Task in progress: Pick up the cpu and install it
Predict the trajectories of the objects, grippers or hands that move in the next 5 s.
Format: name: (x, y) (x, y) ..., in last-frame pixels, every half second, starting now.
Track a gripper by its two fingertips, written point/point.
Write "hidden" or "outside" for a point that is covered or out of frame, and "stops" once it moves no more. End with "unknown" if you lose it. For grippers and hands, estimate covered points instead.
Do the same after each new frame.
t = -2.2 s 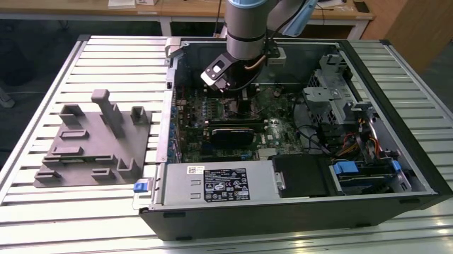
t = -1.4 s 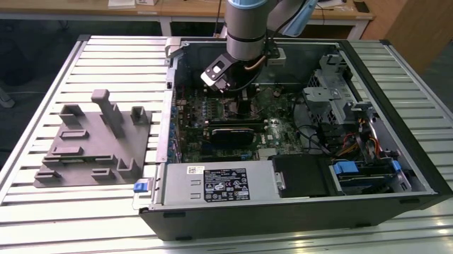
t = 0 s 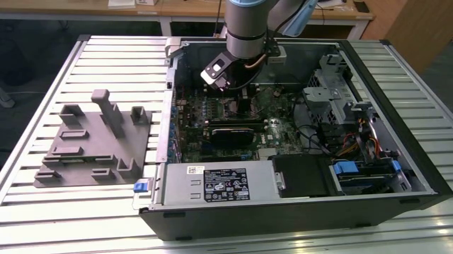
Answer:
gripper: (240, 117)/(239, 103) (240, 116)/(239, 102) (241, 114)/(239, 100) (241, 111)/(239, 97) (242, 109)/(240, 94) (242, 108)/(240, 94) (241, 108)/(240, 95) (241, 105)/(240, 98) (241, 102)/(240, 101) stops

